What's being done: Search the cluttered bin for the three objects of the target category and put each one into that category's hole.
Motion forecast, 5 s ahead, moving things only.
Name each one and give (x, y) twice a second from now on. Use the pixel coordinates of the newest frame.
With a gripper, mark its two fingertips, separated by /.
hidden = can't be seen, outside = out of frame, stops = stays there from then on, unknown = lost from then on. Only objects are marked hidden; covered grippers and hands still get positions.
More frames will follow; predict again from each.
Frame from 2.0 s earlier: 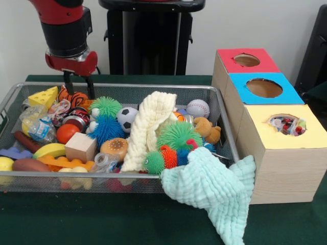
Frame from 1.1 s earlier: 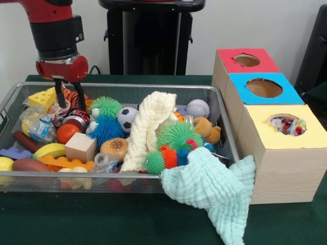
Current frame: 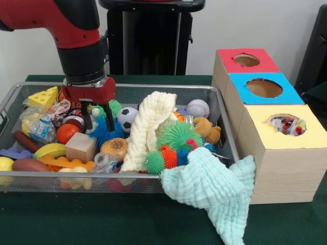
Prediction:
crumpled colorful paper: (59, 112) (59, 112) (59, 112) (59, 112) (59, 112) (58, 112) (56, 113) (55, 113) (54, 114) (54, 115) (48, 112)
yellow toy cheese wedge: (44, 99) (44, 99) (44, 99) (44, 99) (44, 99) (38, 97) (36, 97) (34, 99) (34, 101) (33, 102) (36, 103)
crushed clear plastic bottle: (39, 125) (39, 125) (39, 125) (39, 125) (39, 125) (38, 125) (36, 126) (34, 127) (34, 130) (35, 134) (36, 135)
gripper: (107, 132)/(91, 131) (101, 128)/(84, 127) (93, 127)/(76, 125) (83, 127)/(67, 124) (69, 122)/(54, 118) (57, 107)/(43, 102) (61, 104)/(48, 100) (67, 120)/(54, 115) (67, 125)/(54, 121) (60, 124)/(60, 124) (58, 124)/(58, 124)

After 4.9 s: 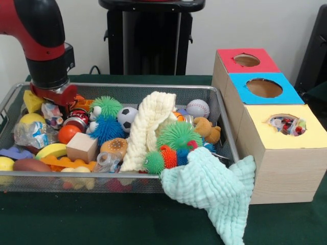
crumpled colorful paper: (52, 114) (31, 102) (20, 93) (32, 92) (61, 91) (83, 88) (102, 85) (128, 90) (145, 94) (146, 87) (153, 75)
yellow toy cheese wedge: (33, 101) (49, 110) (52, 117) stops
crushed clear plastic bottle: (35, 135) (39, 135) (43, 136) stops
yellow tennis ball: (32, 126) (18, 127) (16, 134) stops
gripper: (59, 124)/(59, 124) (39, 116)/(39, 116) (25, 107)/(25, 107) (36, 106)/(35, 106) (65, 104)/(65, 104) (90, 101)/(89, 101) (107, 97)/(107, 97) (128, 99)/(128, 99) (150, 105)/(150, 105) (150, 101)/(149, 101) (154, 85)/(154, 85)

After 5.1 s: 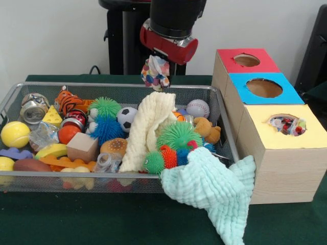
crumpled colorful paper: (155, 73) (174, 79) (192, 88) (212, 98) (238, 104) (264, 104) (281, 103) (286, 106) (287, 109) (288, 118) (286, 129)
gripper: (159, 83)/(158, 83) (176, 88)/(176, 88) (194, 100)/(194, 100) (212, 109)/(212, 109) (239, 114)/(239, 114) (267, 115)/(267, 114) (283, 113)/(283, 113) (287, 115)/(287, 115) (287, 118)/(287, 118) (288, 128)/(288, 128) (281, 143)/(281, 143)

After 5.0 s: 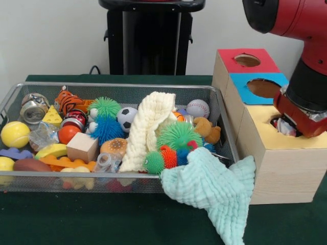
crumpled colorful paper: (286, 130) (285, 133) (285, 133) (285, 133) (284, 133) (282, 133) (279, 130) (278, 127) (280, 126) stops
gripper: (280, 146)/(280, 146) (279, 153)/(279, 153) (279, 153)/(279, 153) (280, 153)/(277, 151) (280, 153)/(278, 150) (277, 152)/(273, 148) (270, 150)/(264, 145) (273, 140)/(263, 132) (280, 124)/(267, 113) (281, 117)/(265, 104) (272, 122)/(257, 110)

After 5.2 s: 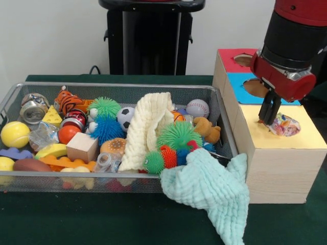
gripper: (263, 119)/(261, 117) (262, 119)/(262, 119) (273, 116)/(273, 116) (271, 122)/(271, 122) (267, 126)/(267, 126) (259, 121)/(259, 121) (252, 115)/(252, 115) (260, 110)/(260, 110) (267, 102)/(267, 102) (272, 99)/(272, 99) (265, 119)/(265, 119)

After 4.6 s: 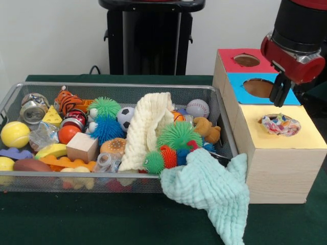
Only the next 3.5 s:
crumpled colorful paper: (281, 125) (280, 130) (280, 134) (279, 135) hidden hidden hidden hidden
gripper: (272, 100)/(272, 100) (267, 122)/(267, 122) (263, 133)/(263, 133) (260, 142)/(260, 142) (255, 154)/(255, 154) (255, 156)/(255, 156) (257, 155)/(257, 155) (257, 151)/(257, 151)

